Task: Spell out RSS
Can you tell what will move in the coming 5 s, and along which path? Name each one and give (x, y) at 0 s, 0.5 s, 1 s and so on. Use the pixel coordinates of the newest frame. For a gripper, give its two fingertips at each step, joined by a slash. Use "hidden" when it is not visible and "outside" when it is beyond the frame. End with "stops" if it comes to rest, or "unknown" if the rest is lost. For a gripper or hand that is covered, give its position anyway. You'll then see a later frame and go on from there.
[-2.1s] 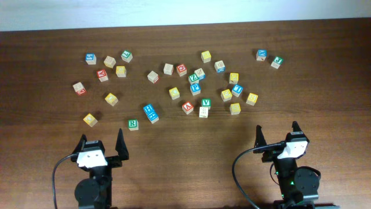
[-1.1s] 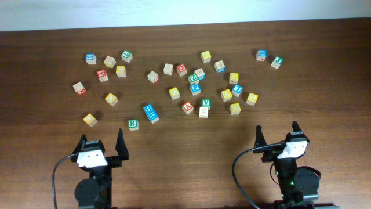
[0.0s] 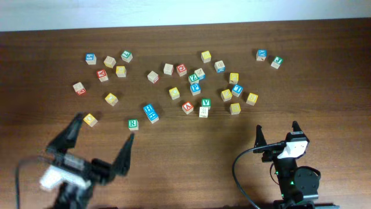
green R block: (133, 125) (133, 125) (133, 125) (133, 125) (132, 126) (150, 133) hidden hidden (180, 139) stops
robot's left gripper: (85, 116)/(130, 134) (102, 105)/(133, 102) (109, 133)/(136, 124) (118, 127)/(143, 120) (127, 126)/(135, 124) (132, 128)/(137, 127) (178, 136)/(183, 136) (175, 139)/(182, 138) (166, 124)/(189, 120) (65, 107)/(89, 86) (67, 106)/(91, 85)
robot's right gripper: (259, 127)/(289, 124) (259, 127)/(289, 124) (259, 127)/(289, 124) (259, 127)/(289, 124) (259, 127)/(289, 124) (259, 127)/(289, 124) (259, 127)/(289, 124) (259, 127)/(289, 124) (259, 127)/(289, 124) (259, 126)/(289, 123) (256, 109)/(285, 102)

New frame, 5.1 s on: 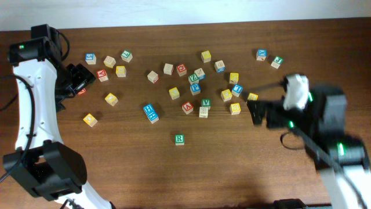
yellow S block: (235, 109) (235, 109) (235, 109) (224, 116) (205, 129) hidden hidden (195, 137) stops
yellow S block: (252, 99) hidden hidden hidden hidden (252, 99) (252, 99) (252, 99) (252, 99) (251, 103) (236, 117)
robot's right gripper: (250, 103)/(277, 101) (226, 109)/(246, 109) (228, 110)/(237, 109) (228, 118)/(234, 118) (193, 137)/(199, 136) (190, 139)/(198, 139) (189, 127)/(207, 126) (245, 89)/(266, 98) (247, 95)/(260, 101) (250, 101)/(257, 103) (226, 120)/(232, 121)

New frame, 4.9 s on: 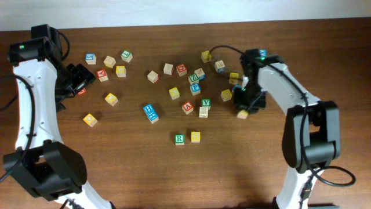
green R block: (180, 139) (180, 139) (180, 139) (180, 139) (180, 139) (180, 139) (180, 139) (184, 139) (188, 138) stops
yellow S block: (243, 113) (208, 135) (208, 136) (209, 136) (209, 136) (209, 136) (209, 136) (207, 136) stops
robot's left gripper: (67, 106)/(91, 86) (67, 106)/(91, 85) (67, 106)/(91, 85) (67, 106)/(91, 86) (73, 108)/(96, 87) (149, 132)/(149, 132) (173, 142)/(173, 142) (180, 141)/(180, 141) (181, 139)/(181, 139) (181, 140)/(181, 140) (172, 144)/(172, 144)
robot's right gripper: (239, 111)/(245, 112) (203, 136)/(209, 135) (203, 137)/(212, 136) (208, 116)/(221, 115) (276, 92)/(309, 99) (243, 122)/(244, 122) (222, 133)/(222, 133) (213, 136)/(213, 136) (211, 136)/(211, 136) (211, 136)/(211, 136) (227, 128)/(232, 129)

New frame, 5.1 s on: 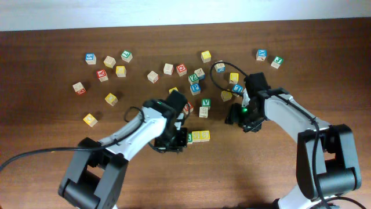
robot's left gripper: (180, 151)/(180, 151) (187, 146)/(187, 146) (176, 138)/(176, 138) (180, 139)/(180, 139) (181, 140)/(181, 140) (181, 140)/(181, 140) (172, 143)/(172, 143) (135, 124)/(165, 117) stops
robot's right gripper: (226, 122)/(242, 127) (227, 124)/(251, 131) (229, 127)/(245, 131) (214, 134)/(217, 134) (212, 134)/(216, 135) (210, 134)/(214, 135) (214, 137)/(219, 138) (245, 137)/(277, 138) (259, 156)/(291, 159) (274, 149)/(306, 154) (263, 140)/(292, 138)

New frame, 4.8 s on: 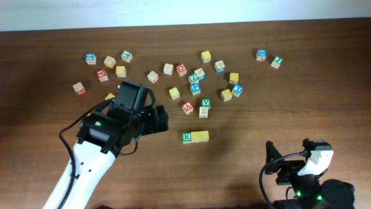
robot's left gripper: (135, 124)/(165, 117) (135, 124)/(165, 117) (134, 124)/(165, 117) (135, 124)/(165, 117) (135, 124)/(165, 117) (132, 126)/(162, 120) (117, 118)/(147, 120) (102, 140)/(133, 141) (89, 128)/(122, 128) (85, 135)/(117, 132) (86, 135)/(118, 131)
robot's right gripper: (268, 143)/(299, 143) (258, 131)/(288, 126) (253, 129)/(282, 124) (256, 128)/(285, 124) stops

